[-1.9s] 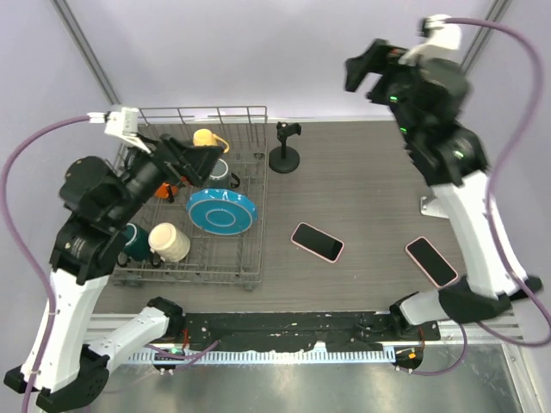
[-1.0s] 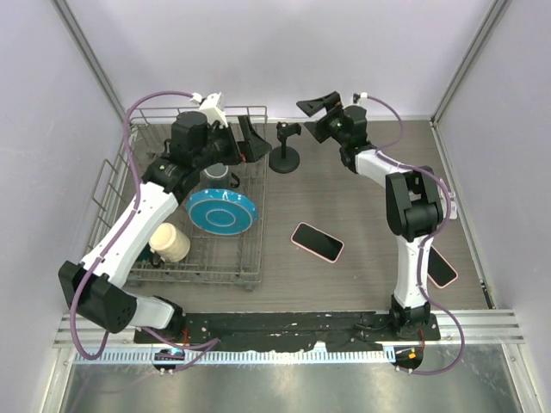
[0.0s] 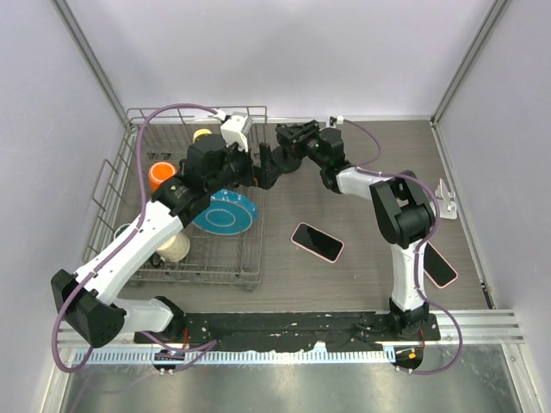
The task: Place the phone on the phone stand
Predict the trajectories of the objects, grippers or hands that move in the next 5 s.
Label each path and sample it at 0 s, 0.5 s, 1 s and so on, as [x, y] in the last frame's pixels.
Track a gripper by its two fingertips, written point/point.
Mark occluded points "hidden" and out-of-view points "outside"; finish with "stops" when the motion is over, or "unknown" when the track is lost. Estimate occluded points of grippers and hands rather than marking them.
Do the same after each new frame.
black phone stand with round base: [287, 151] [300, 169] [304, 189] [307, 191] [308, 191] [310, 193] stops
robot's left gripper: [253, 161]/[282, 168] [253, 162]/[281, 171] [256, 164]/[284, 173] [259, 166]/[287, 175] [262, 168]/[289, 178] [264, 171]/[291, 180] stops
robot's right gripper: [278, 131]/[280, 138] [292, 146]/[294, 155] [301, 166]/[302, 175] [305, 170]/[306, 178] [306, 166]/[315, 179] [315, 175]/[330, 185] [313, 172]/[322, 186] [312, 169]/[314, 178] [316, 169]/[315, 178] [308, 170]/[310, 184] [316, 182]/[330, 190]

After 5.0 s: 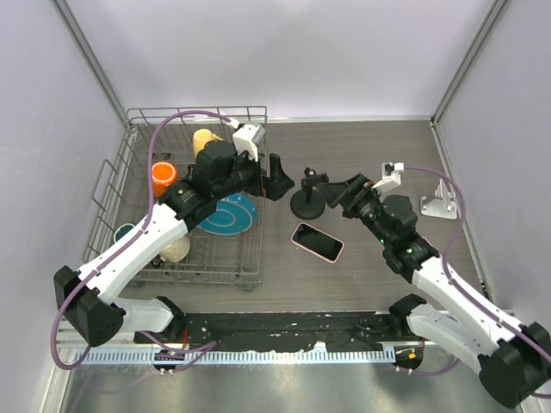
phone in pink case: [317, 242] [317, 242] [315, 244] [307, 247] [307, 248] [307, 248] [307, 248] [307, 248] [305, 247] [307, 247] [314, 251]
robot's right gripper: [318, 185]/[333, 191] [322, 228]/[343, 233] [317, 239]/[337, 243] [307, 249]/[326, 250] [300, 247]/[323, 243] [294, 251]/[317, 243] [295, 253]/[318, 242] [296, 254]/[319, 242] [294, 255]/[318, 244] [292, 252]/[314, 244] [300, 256]/[322, 248]

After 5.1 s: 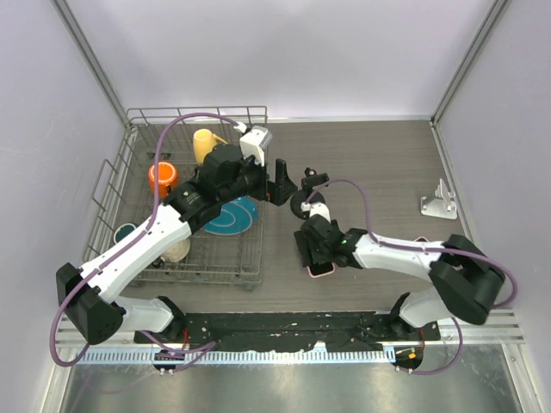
phone in pink case: [316, 251] [321, 227] [317, 218] [310, 216] [312, 223] [316, 234] [321, 251] [320, 259] [300, 224] [279, 194] [275, 200]
robot's left gripper: [270, 176]/[296, 187] [289, 191]/[311, 202] [301, 202]/[317, 210] [309, 205]/[311, 206] [309, 207]/[311, 208] [319, 226]/[320, 228] [328, 239]/[329, 250] [328, 246]/[329, 249] [303, 208]/[306, 210] [281, 178]/[285, 180] [276, 186]/[280, 188]
robot's right gripper: [305, 256]/[327, 249] [311, 230]/[333, 224] [305, 223]/[327, 213] [299, 225]/[320, 212] [299, 233]/[321, 220] [303, 250]/[308, 244] [308, 264]/[309, 261] [306, 271]/[307, 268] [311, 250]/[326, 237] [337, 185]/[355, 184] [320, 178]/[331, 174]

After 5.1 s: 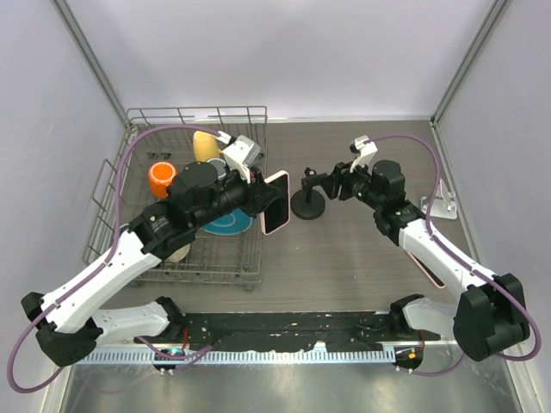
phone in pink case: [275, 202] [285, 215] [284, 220] [290, 210] [297, 195] [295, 199] [293, 212] [291, 228] [292, 230] [356, 204] [395, 195]
robot's left gripper: [278, 188]/[281, 190] [289, 200]/[291, 203] [294, 213]/[296, 216] [267, 193]/[284, 211] [273, 196]/[282, 204] [276, 197]/[285, 204] [294, 215]/[295, 216] [287, 231]/[287, 233] [286, 235]/[287, 237] [260, 190]/[282, 194] [285, 190]/[308, 194]
robot's right gripper: [319, 180]/[331, 175] [303, 224]/[306, 205] [284, 246]/[282, 235] [278, 221]/[278, 218] [280, 211]/[281, 209] [280, 220]/[279, 217] [284, 229]/[281, 213] [294, 219]/[294, 210] [291, 226]/[290, 223] [359, 181]/[363, 180] [404, 187]/[408, 188]

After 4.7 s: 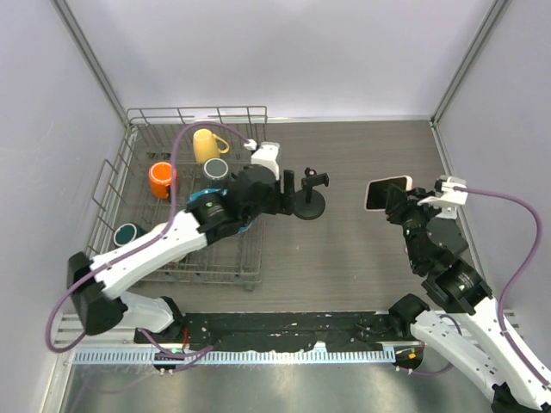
black phone stand with round base: [308, 196] [308, 196] [310, 201] [311, 210] [309, 245] [317, 273] [321, 286] [320, 288] [319, 285] [312, 250] [304, 242]
phone in pink case: [388, 193] [398, 196] [387, 197] [368, 198] [339, 228] [307, 253] [290, 255] [292, 254] [295, 254] [301, 233] [297, 230]
robot's left gripper: [272, 192]/[296, 195] [291, 187]/[309, 190] [299, 183]/[308, 185] [296, 198]/[297, 198] [302, 229]/[303, 230] [307, 237]/[307, 238] [310, 246]/[310, 246] [310, 249]/[310, 249] [309, 247]/[309, 247] [294, 217]/[294, 218] [288, 213]/[288, 214]
robot's right gripper: [390, 184]/[394, 185] [403, 187]/[407, 188] [397, 189]/[402, 189] [369, 189]/[373, 188] [342, 238]/[344, 236] [302, 246]/[303, 242] [277, 252]/[277, 248] [282, 251]/[282, 247] [287, 252]/[287, 248] [299, 226]/[301, 223] [299, 221]/[303, 220]

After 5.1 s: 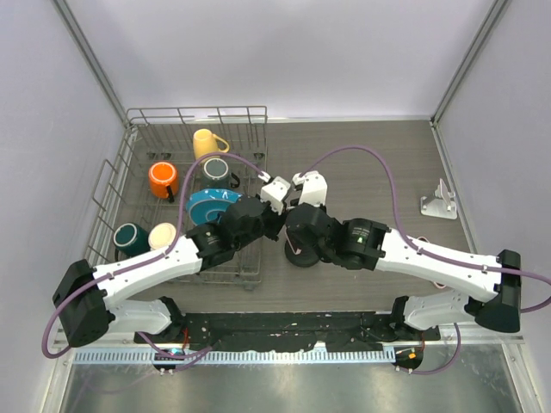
black phone stand with round base: [303, 243] [297, 244] [311, 241] [317, 241] [320, 242] [321, 240] [349, 215] [380, 168] [411, 144] [420, 136] [417, 137]
phone in pink case: [295, 231] [289, 233] [304, 228] [311, 228] [312, 228] [313, 226] [341, 196] [380, 147] [416, 122] [426, 114] [420, 111]
robot's left gripper: [285, 212]/[286, 212] [277, 215]/[279, 216] [256, 197]/[263, 199] [252, 185]/[266, 190] [259, 187]/[273, 193] [253, 170]/[272, 177] [243, 189]/[262, 198] [247, 192]/[266, 203] [243, 193]/[264, 206] stops
robot's right gripper: [297, 219]/[301, 218] [290, 222]/[294, 221] [302, 218]/[306, 217] [313, 224]/[325, 220] [315, 235]/[334, 228] [320, 225]/[323, 224] [344, 196]/[349, 195] [386, 144]/[390, 144] [427, 113]/[432, 114] [428, 114]/[432, 113] [427, 104]/[451, 104]

